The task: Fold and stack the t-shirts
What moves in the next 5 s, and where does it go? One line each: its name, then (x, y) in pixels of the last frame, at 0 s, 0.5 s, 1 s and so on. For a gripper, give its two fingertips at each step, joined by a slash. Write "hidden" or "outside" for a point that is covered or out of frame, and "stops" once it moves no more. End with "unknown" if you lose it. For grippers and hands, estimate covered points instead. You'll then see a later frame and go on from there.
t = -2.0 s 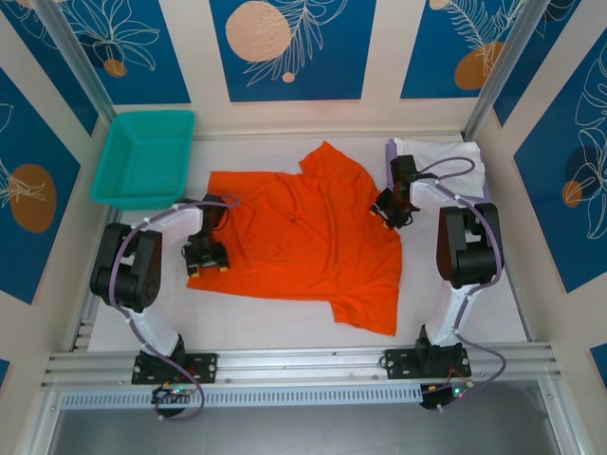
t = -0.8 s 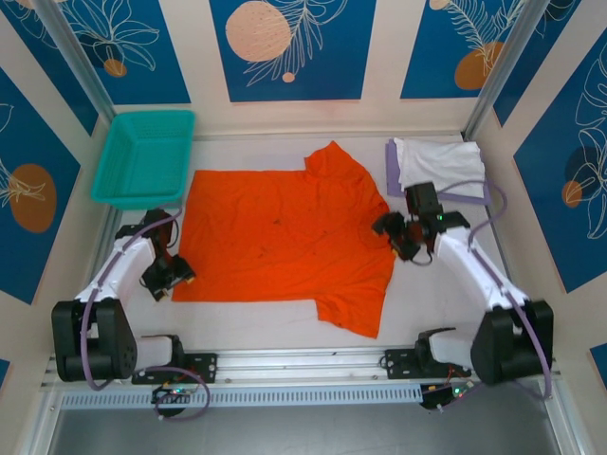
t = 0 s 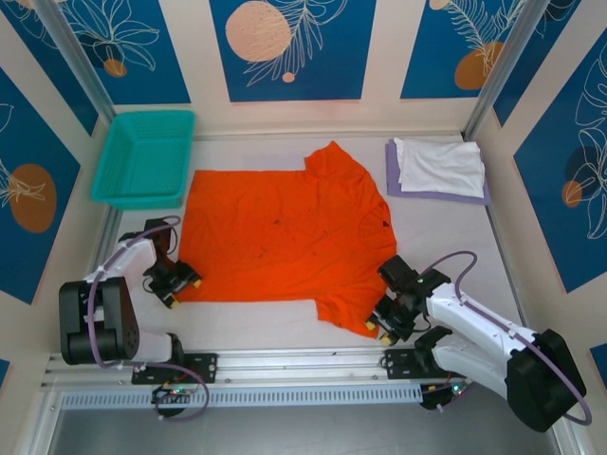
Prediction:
orange t-shirt: (296, 237) (296, 237) (296, 237) (296, 237) (296, 237) (293, 234) (290, 223) (289, 214) (289, 214) (289, 214) (281, 216)
robot's left gripper: (179, 302)/(195, 288) (184, 299)/(193, 290) (175, 302)/(185, 294) (171, 309)/(181, 299) (176, 301)/(179, 297) (171, 289)/(171, 289) (171, 266)/(171, 266) (175, 241)/(178, 239) (185, 232)/(198, 225) (194, 261)/(206, 257) (180, 261)/(196, 257)
robot's right gripper: (372, 328)/(382, 337) (372, 333)/(378, 338) (373, 331)/(375, 333) (373, 329)/(375, 331) (374, 328)/(375, 329) (371, 314)/(371, 314) (364, 249)/(364, 249) (351, 206)/(358, 211) (356, 214)/(364, 220) (358, 256)/(364, 259) (380, 248)/(389, 254)

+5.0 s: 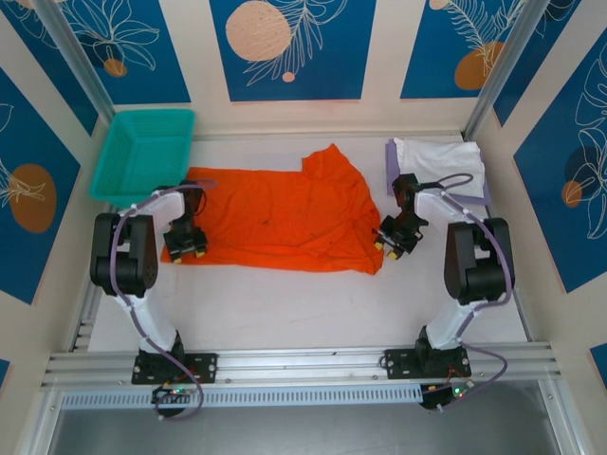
orange t-shirt: (281, 216) (281, 216) (279, 220) (277, 227) stops
robot's left gripper: (180, 261)/(196, 257) (187, 255)/(204, 249) (184, 268)/(201, 262) (185, 291)/(203, 284) (219, 249)/(242, 243) (315, 255)/(333, 266) (319, 259)/(331, 271) (321, 263)/(322, 264) (317, 255)/(317, 255) (298, 233)/(298, 233) (266, 220)/(280, 224)
robot's right gripper: (380, 249)/(388, 255) (353, 266)/(364, 273) (363, 272)/(371, 278) (384, 281)/(392, 289) (376, 258)/(386, 269) (362, 258)/(369, 264) stops

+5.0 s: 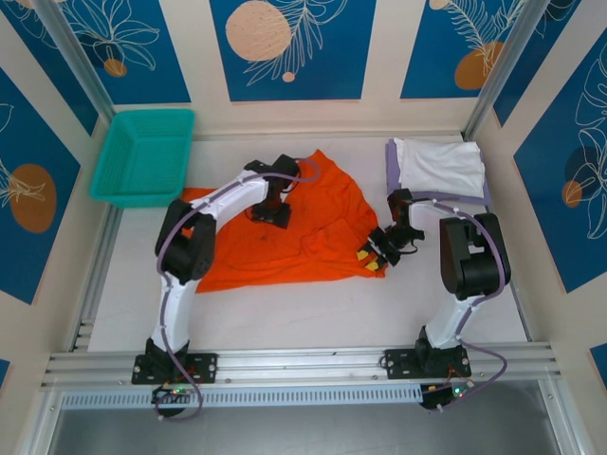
orange t-shirt: (277, 230) (277, 230) (281, 233) (289, 245) (297, 257) stops
robot's left gripper: (265, 221)/(279, 225) (195, 255)/(210, 251) (187, 287)/(199, 280) (192, 296)/(205, 288) (187, 314)/(202, 302) (184, 217)/(211, 204) (198, 197)/(217, 187) (199, 205)/(220, 196) (199, 209)/(220, 202) (196, 210)/(217, 204) (195, 214)/(215, 208)
robot's right gripper: (361, 259)/(367, 265) (359, 245)/(365, 251) (365, 272)/(370, 278) (390, 294)/(394, 303) (397, 302)/(401, 312) (396, 220)/(409, 242) (348, 161)/(369, 171) (342, 159)/(357, 165) (335, 164)/(350, 170) (334, 167)/(344, 171) (339, 170)/(339, 170)

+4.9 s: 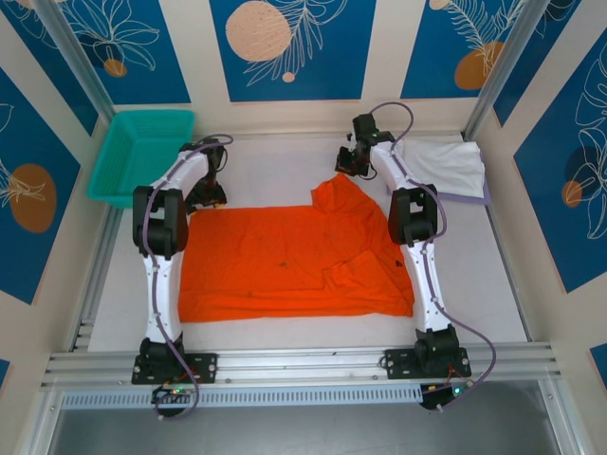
orange t-shirt: (297, 257) (297, 257) (297, 257) (298, 258) (297, 264) (295, 273) (295, 273) (295, 272) (295, 270) stops
robot's left gripper: (195, 214)/(215, 208) (201, 213)/(213, 210) (207, 213)/(207, 213) (209, 214)/(209, 214) (206, 228)/(206, 228) (202, 249)/(202, 249) (188, 251)/(201, 248) (206, 235)/(211, 234) (199, 229)/(204, 229) (188, 227)/(198, 226) (185, 232)/(204, 225)
robot's right gripper: (338, 170)/(340, 171) (339, 170)/(339, 170) (339, 168)/(339, 168) (344, 162)/(344, 163) (348, 197)/(349, 197) (359, 244)/(360, 244) (376, 267)/(389, 272) (372, 225)/(376, 229) (380, 230)/(384, 234) (383, 225)/(390, 232) (375, 206)/(387, 217)

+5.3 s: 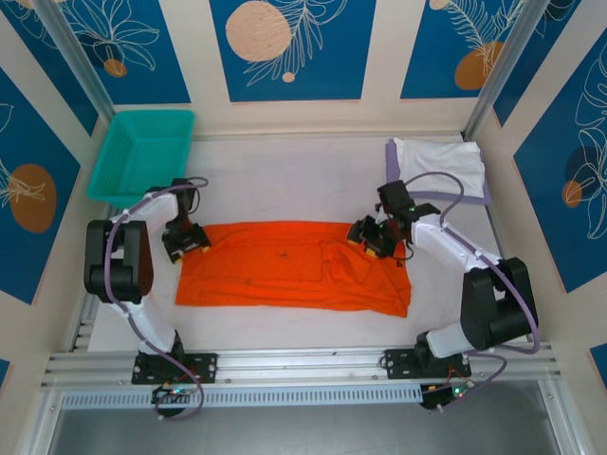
robot's left gripper: (183, 260)/(202, 251) (186, 257)/(202, 248) (191, 255)/(200, 250) (194, 251)/(194, 251) (185, 243)/(185, 243) (179, 234)/(179, 234) (170, 239)/(189, 235) (190, 256)/(209, 242) (199, 248)/(201, 246) (186, 253)/(190, 250) (186, 227)/(200, 217)
robot's right gripper: (352, 239)/(366, 248) (348, 264)/(362, 273) (347, 268)/(359, 276) (352, 273)/(363, 280) (353, 272)/(362, 280) (358, 270)/(365, 278) (362, 263)/(372, 274) (363, 250)/(372, 260) (363, 242)/(371, 251) (371, 243)/(378, 251) (367, 232)/(374, 240)

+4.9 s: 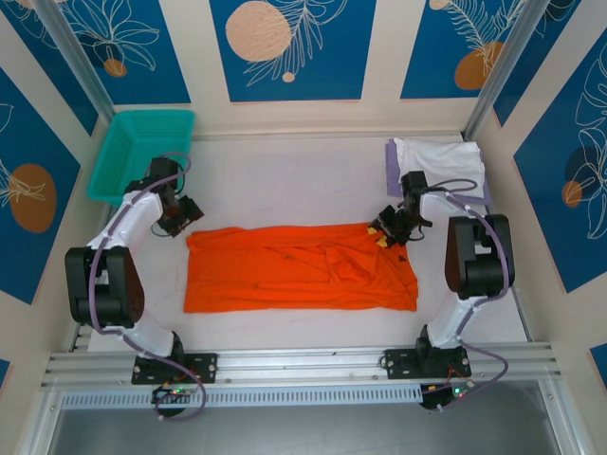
orange t-shirt: (300, 268) (285, 259) (275, 228) (282, 229) (300, 237) (313, 243) (313, 243) (311, 242) (302, 241) (297, 241) (303, 238)
robot's left gripper: (184, 229)/(197, 219) (215, 250)/(236, 247) (215, 280)/(236, 277) (234, 296)/(255, 298) (306, 309)/(330, 314) (319, 270)/(353, 270) (271, 215)/(295, 213) (297, 190)/(317, 188) (270, 194)/(289, 189) (261, 198)/(280, 190) (272, 178)/(298, 164)
robot's right gripper: (370, 233)/(377, 241) (338, 211)/(345, 217) (305, 155)/(314, 166) (326, 145)/(340, 158) (371, 251)/(387, 266) (382, 256)/(396, 271) (367, 237)/(379, 247) (350, 186)/(359, 193) (309, 180)/(319, 184) (311, 176)/(323, 183) (327, 153)/(341, 163)

